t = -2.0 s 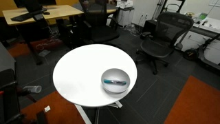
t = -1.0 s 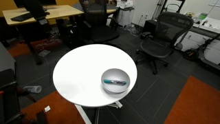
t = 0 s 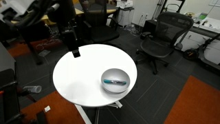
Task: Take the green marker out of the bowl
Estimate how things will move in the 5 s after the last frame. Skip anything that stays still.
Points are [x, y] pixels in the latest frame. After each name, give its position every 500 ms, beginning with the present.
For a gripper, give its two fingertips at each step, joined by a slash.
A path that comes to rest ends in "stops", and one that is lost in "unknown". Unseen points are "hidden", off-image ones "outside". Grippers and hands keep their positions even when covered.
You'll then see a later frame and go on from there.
green marker: [115, 82] [115, 82] [115, 82] [115, 82] [115, 82] [115, 82] [115, 82] [115, 82] [115, 82] [117, 81] [119, 77]
gripper: [78, 56]/[74, 43] [86, 60]/[84, 47] [100, 70]/[98, 57] [109, 78]/[107, 66] [113, 82]/[112, 70] [115, 85]/[114, 73] [115, 88]/[115, 76] [115, 87]/[115, 77] [115, 85]/[115, 82] [117, 84]/[117, 82] [120, 80]/[120, 77]

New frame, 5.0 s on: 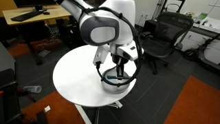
green marker: [119, 77] [116, 66] [100, 50] [81, 51] [64, 53] [66, 60] [67, 66] [73, 72] [77, 75] [75, 82] [76, 79]
gripper: [120, 80]/[120, 77] [118, 68]/[117, 65] [102, 51]/[101, 49] [77, 49]/[77, 47] [64, 54]/[65, 52] [57, 60]/[59, 58] [64, 67]/[66, 65] [73, 73]/[74, 71] [76, 76]/[78, 74] [76, 79]/[82, 71] [78, 75]/[84, 65]

